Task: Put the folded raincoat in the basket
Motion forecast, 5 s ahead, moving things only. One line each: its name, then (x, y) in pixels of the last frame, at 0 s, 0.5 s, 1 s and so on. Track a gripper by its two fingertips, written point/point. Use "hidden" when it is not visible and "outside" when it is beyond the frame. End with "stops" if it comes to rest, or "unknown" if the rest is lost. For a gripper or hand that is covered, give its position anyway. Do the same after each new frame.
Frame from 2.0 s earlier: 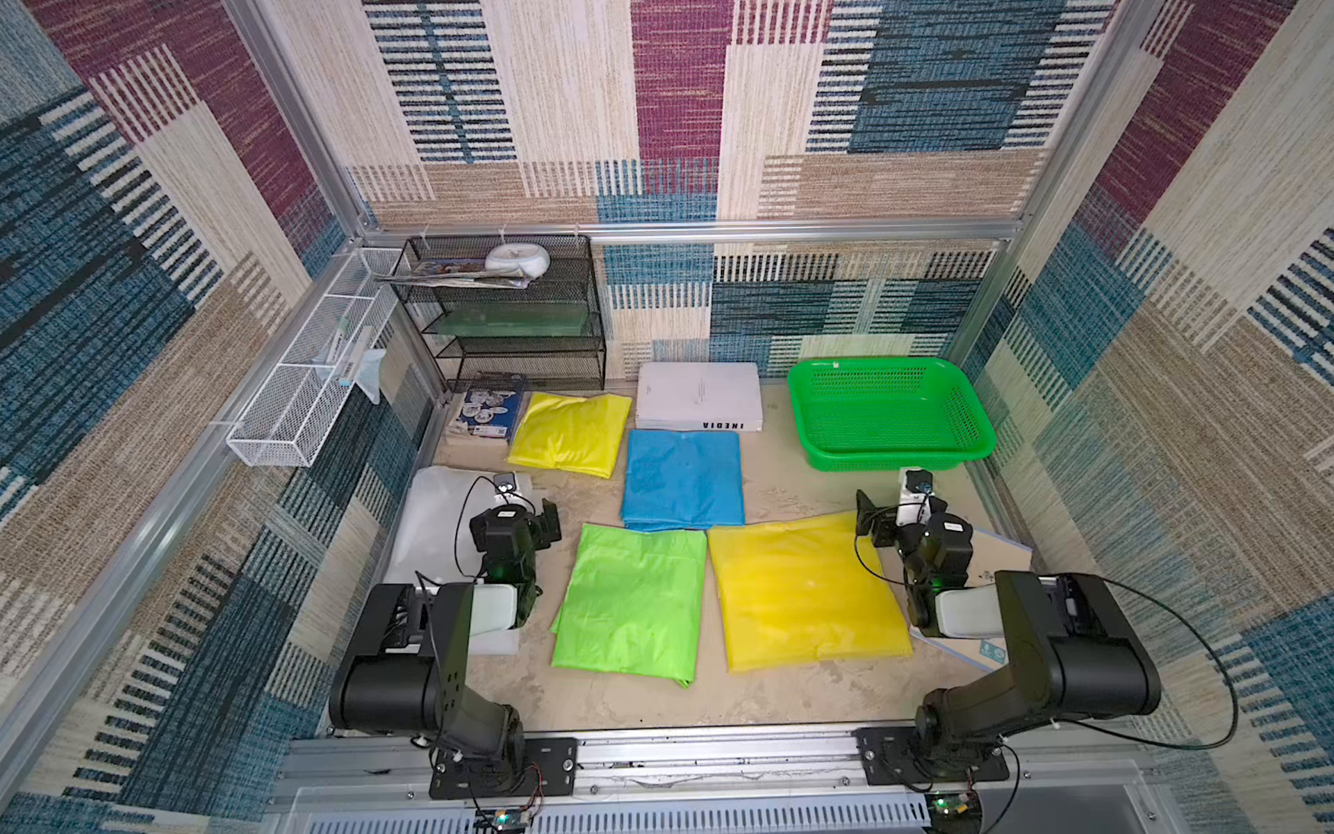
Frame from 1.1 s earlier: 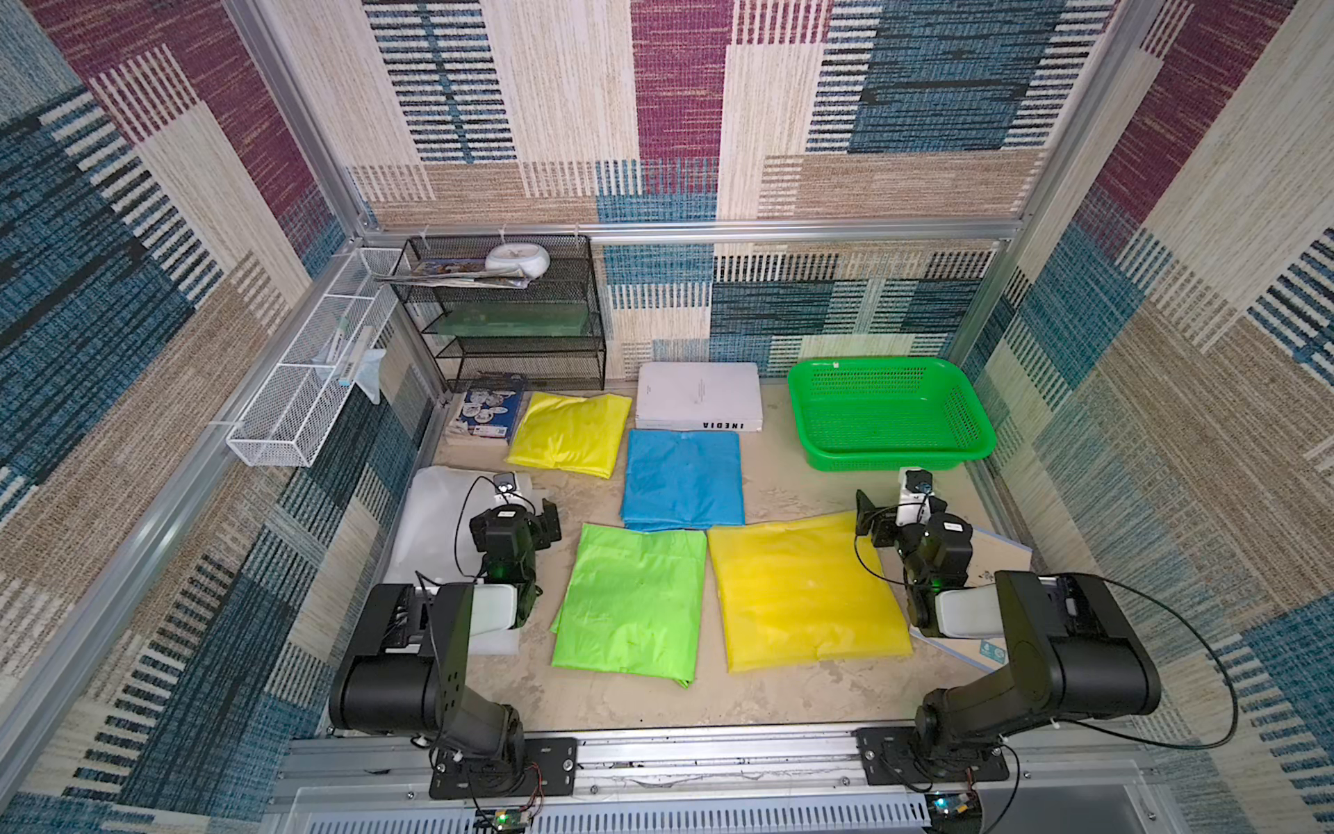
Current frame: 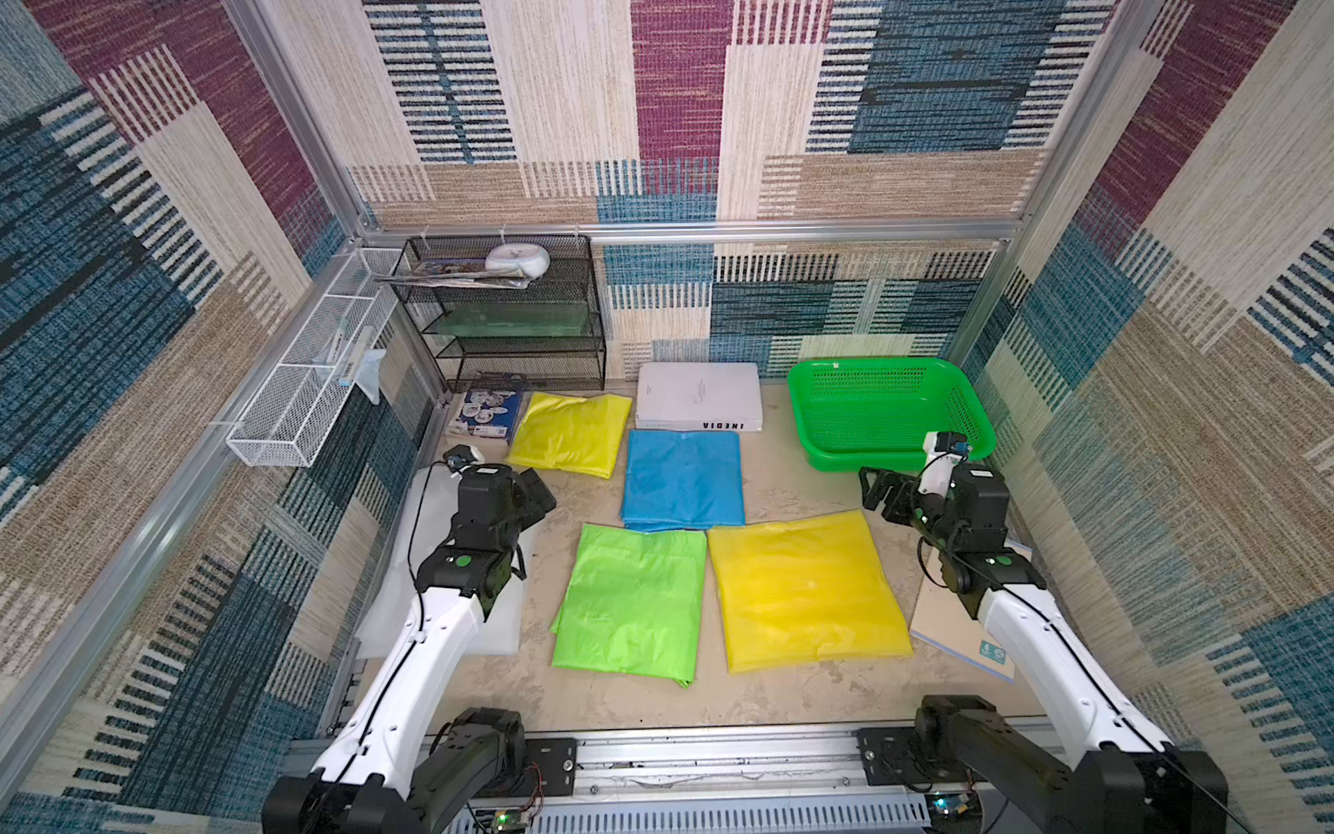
large yellow folded raincoat: (805, 590) (805, 590) (805, 590) (813, 585) (836, 574) stops
green plastic basket: (888, 411) (888, 411) (888, 411) (888, 411) (888, 411) (888, 411) (888, 411) (888, 411) (879, 410) (864, 407) (841, 415)
lime green folded raincoat: (632, 600) (632, 600) (632, 600) (632, 601) (633, 602) (607, 609) (585, 616) stops
robot's left gripper: (489, 505)/(535, 477) (624, 583)/(661, 575) (702, 617)/(738, 622) (732, 607)/(767, 609) (768, 589)/(803, 593) (686, 576)/(722, 577) (662, 566)/(698, 562) (680, 570)/(715, 568) (659, 581)/(696, 581) (647, 580)/(685, 582) (614, 568)/(655, 568)
robot's right gripper: (863, 469)/(910, 481) (839, 537)/(880, 554) (835, 540)/(874, 557) (839, 536)/(879, 552) (849, 524)/(893, 540) (842, 526)/(882, 541) (850, 484)/(890, 506) (888, 438)/(915, 475) (890, 442)/(902, 469) (893, 447)/(894, 449) (885, 441)/(888, 447)

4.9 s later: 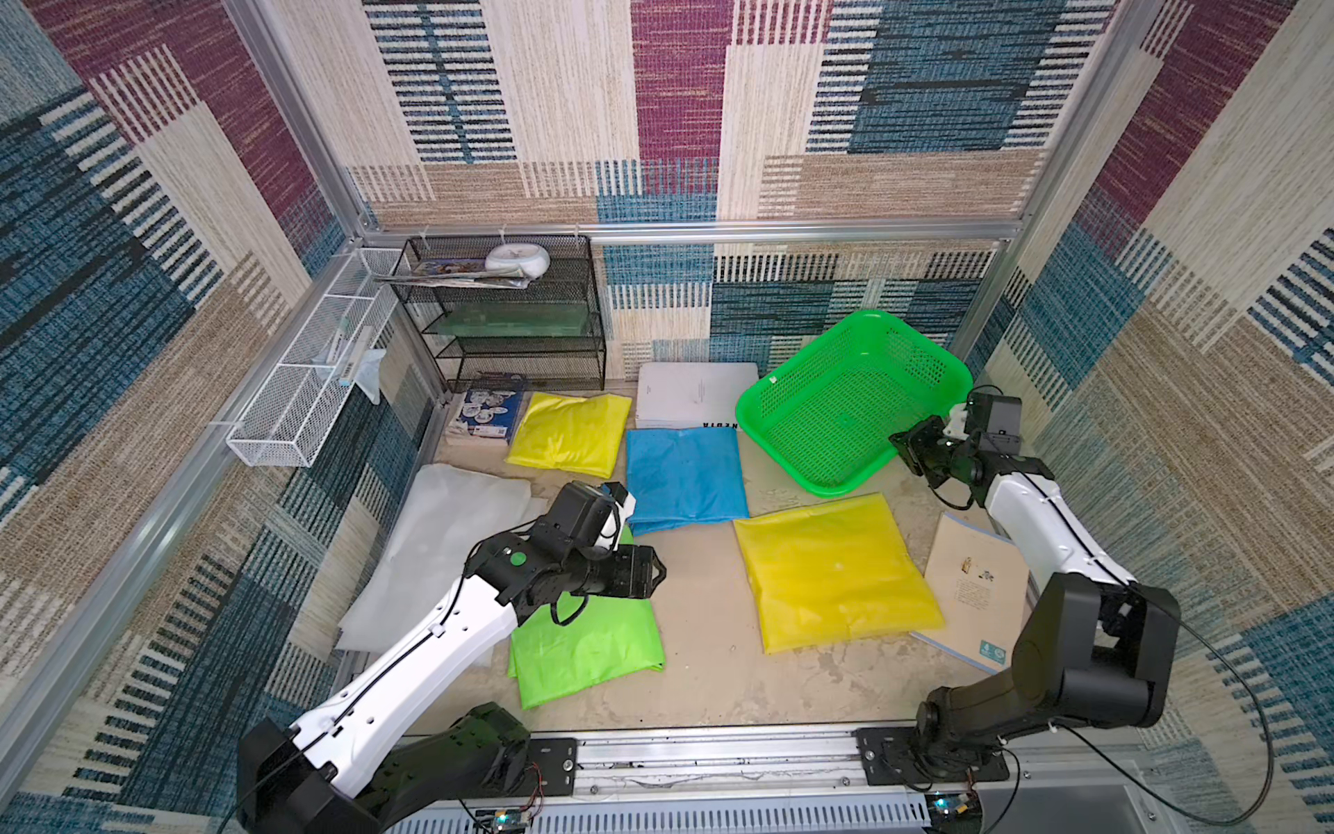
large yellow folded raincoat: (834, 573) (834, 573) (834, 573) (834, 573) (834, 573) (834, 573) (835, 569) (856, 549) (885, 540) (895, 552) (892, 555)
green plastic basket: (853, 402) (792, 466) (732, 529) (698, 567) stops
robot's left gripper: (625, 572)/(665, 574) (576, 567)/(617, 557) (574, 566)/(614, 554) (601, 558)/(639, 549) (694, 572)/(734, 580) (768, 589)/(805, 605) (763, 592)/(799, 609) (760, 584)/(797, 601) (797, 567)/(836, 582) (822, 546)/(860, 558) (802, 538)/(835, 546)
robot's right gripper: (893, 437)/(895, 442) (797, 501)/(801, 503) (760, 547)/(764, 549) (761, 518)/(785, 523) (858, 511)/(893, 526) (878, 529)/(913, 549) (879, 535)/(902, 548) (897, 507)/(899, 508) (968, 510)/(971, 512) (958, 533)/(978, 549) (956, 523)/(981, 544)

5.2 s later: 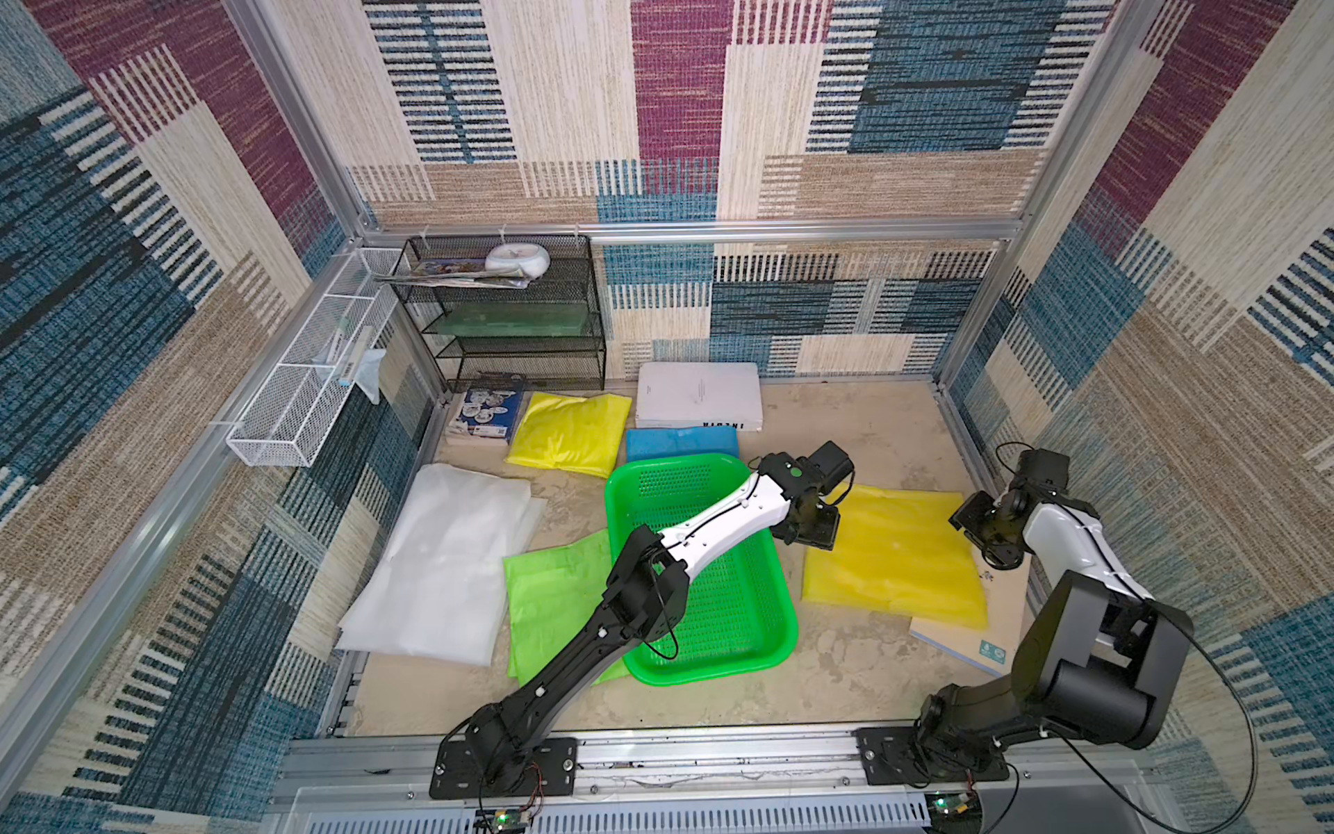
large yellow folded raincoat: (892, 555) (892, 555) (867, 551) (863, 550) (866, 540) (874, 517) (864, 480) (776, 483) (702, 528) (705, 555) (739, 557)
green plastic basket: (700, 567) (700, 567) (698, 567) (696, 567) (694, 567) (694, 567) (700, 567) (700, 567) (700, 567) (710, 566) (741, 571)
robot's left gripper: (801, 538)/(831, 544) (809, 546)/(822, 548) (788, 531)/(790, 531) (788, 534)/(790, 534) (788, 530)/(789, 531) (800, 506)/(801, 506) (793, 483)/(795, 483) (698, 534)/(700, 534) (688, 606)/(690, 606) (702, 623)/(704, 623) (725, 626)/(726, 626)
robot's right gripper: (955, 521)/(979, 543) (952, 519)/(977, 542) (938, 528)/(963, 551) (919, 551)/(944, 575) (920, 547)/(927, 555) (939, 516)/(941, 518) (948, 469)/(950, 471) (822, 435)/(823, 436) (713, 464)/(715, 463) (700, 496)/(702, 495) (815, 532)/(818, 532)

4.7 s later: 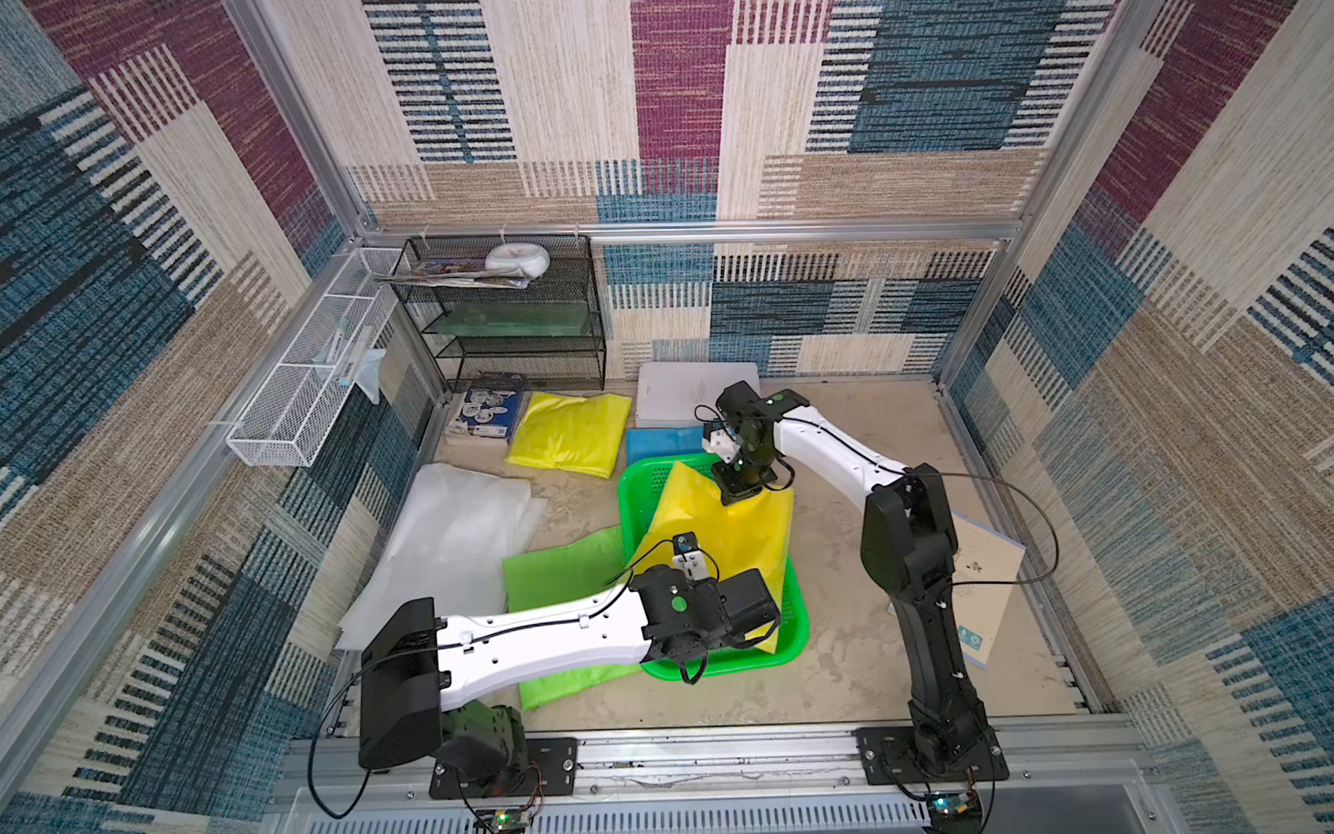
large yellow folded raincoat: (715, 559) (751, 556) (783, 558) (798, 573) (800, 577) (793, 563) (794, 557) (775, 578) (772, 578) (777, 568) (774, 567)
green plastic basket: (715, 565) (754, 574) (788, 582) (800, 583) (801, 576) (796, 566) (795, 563) (783, 572) stops
robot's left gripper: (710, 622)/(711, 622) (738, 627)/(740, 627) (746, 625)/(748, 625) (758, 639)/(759, 639) (713, 603)/(714, 603) (705, 571)/(707, 571) (721, 602)/(722, 602) (702, 608)/(704, 608) (678, 596)/(680, 596) (692, 604)/(693, 604) (690, 606)/(692, 606)
robot's right gripper: (725, 500)/(727, 500) (844, 541)/(847, 541) (800, 491)/(802, 491) (818, 526)/(821, 525) (842, 544)/(845, 544) (838, 563)/(840, 564) (824, 510)/(826, 510) (829, 552)/(831, 552) (819, 550)/(821, 551) (815, 526)/(817, 526) (807, 533)/(809, 533)

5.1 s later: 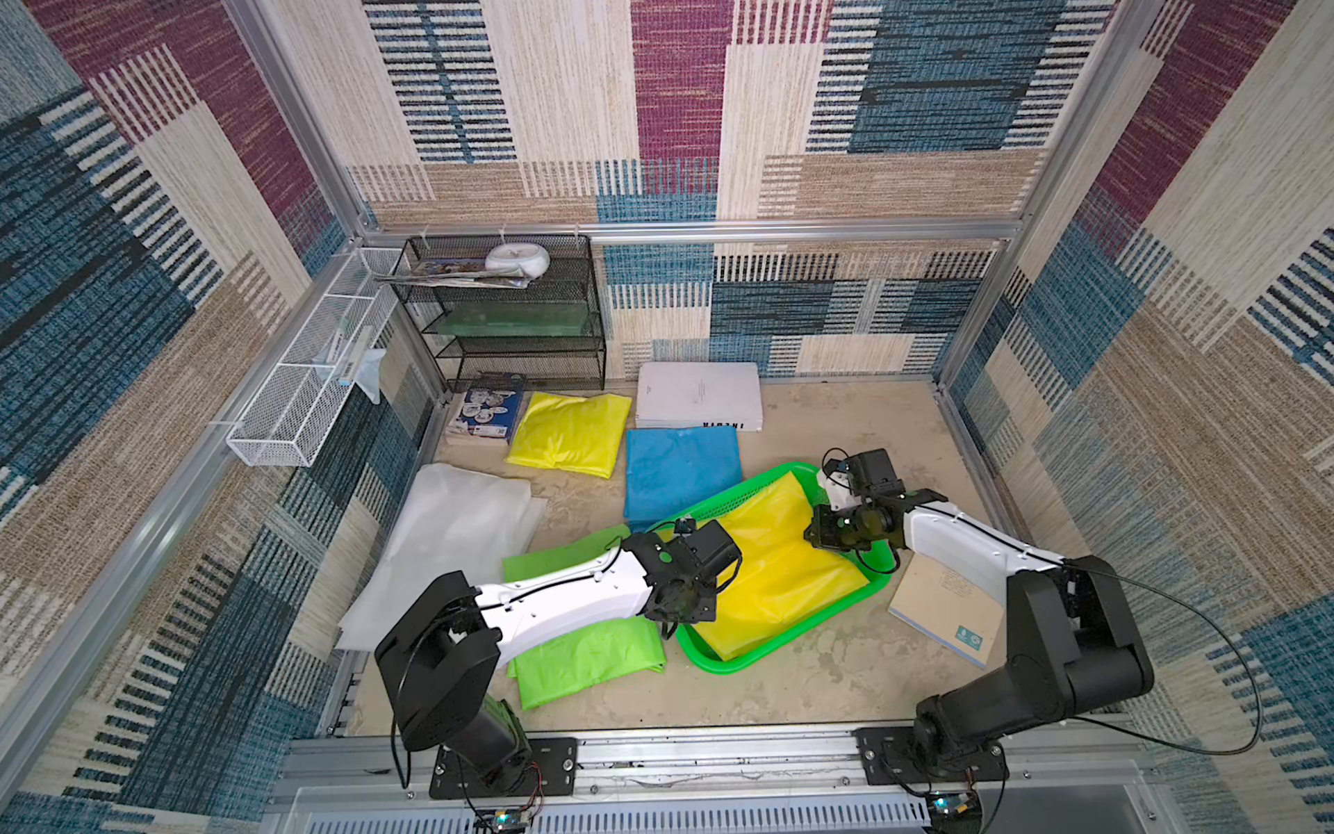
robot's left gripper: (690, 607)/(692, 607) (685, 604)/(686, 604) (675, 590)/(676, 590) (683, 605)/(684, 605) (682, 612)/(688, 613) (686, 594)/(695, 596) (703, 618)/(705, 618) (699, 633)/(701, 634) (701, 641)/(702, 641) (691, 642)/(693, 643) (730, 650)/(731, 651)
robot's right gripper: (807, 535)/(809, 535) (822, 569)/(824, 569) (818, 566)/(820, 567) (816, 552)/(819, 553) (813, 564)/(815, 565) (808, 524)/(823, 526) (790, 535)/(794, 535) (796, 521)/(805, 521) (801, 602)/(808, 602) (830, 595)/(844, 595) (793, 593)/(805, 594)

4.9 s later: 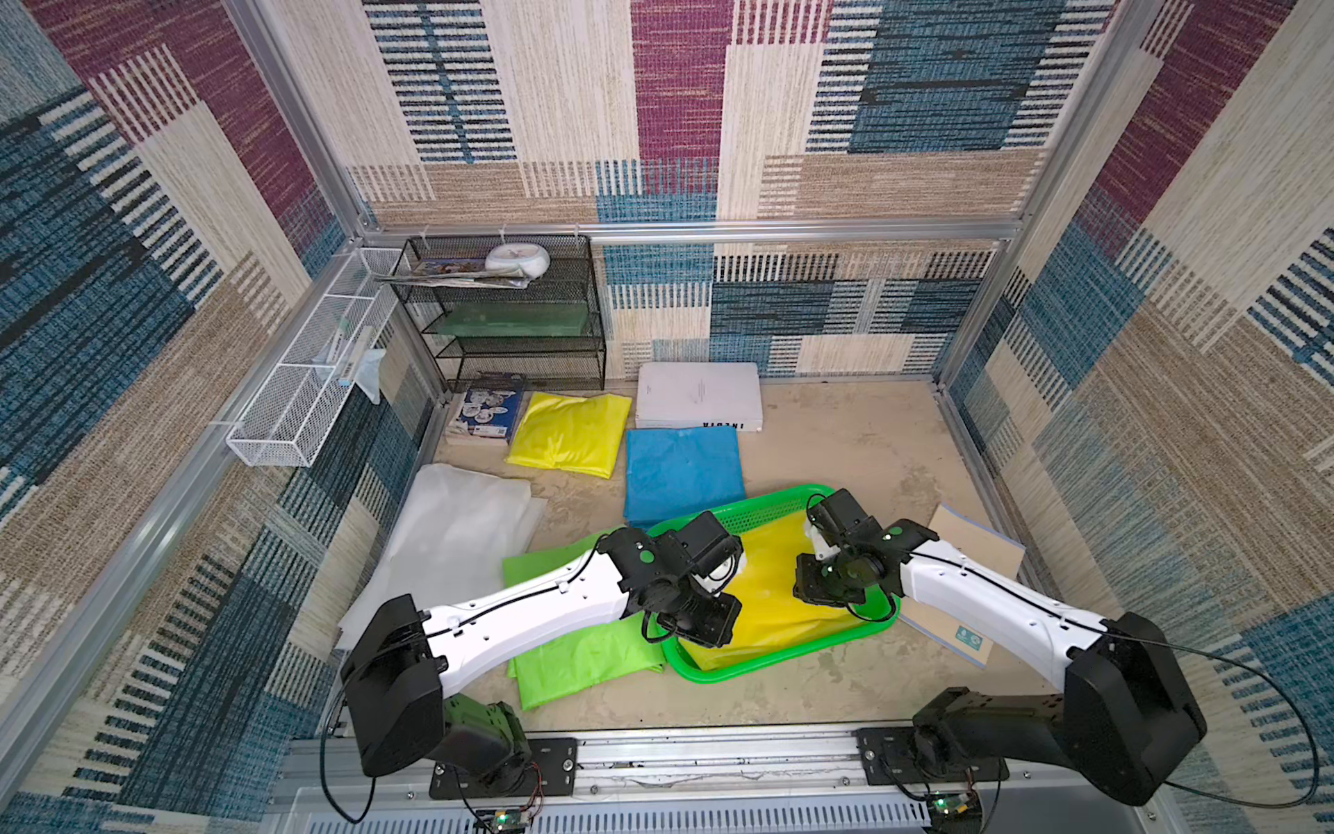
large yellow folded raincoat: (771, 592) (767, 598) (765, 601) (763, 603) (763, 603) (767, 600) (795, 583) stops
green plastic basket: (773, 582) (769, 590) (769, 590) (769, 590) (769, 590) (774, 589) (805, 572) (812, 564) stops
robot's left gripper: (727, 640)/(729, 640) (710, 682)/(711, 682) (715, 626)/(718, 627) (689, 618)/(690, 619) (687, 583)/(702, 588) (625, 614)/(658, 616) (683, 571)/(700, 575) (644, 529)/(679, 532) (553, 600)/(587, 587) (565, 606)/(589, 593) (625, 602)/(653, 598)
robot's right gripper: (795, 593)/(806, 594) (789, 584)/(801, 585) (776, 548)/(788, 549) (790, 539)/(798, 540) (788, 525)/(800, 526) (793, 516)/(824, 517) (801, 529)/(833, 529) (789, 523)/(826, 523) (797, 511)/(821, 514) (697, 539)/(723, 539) (728, 530)/(760, 530)

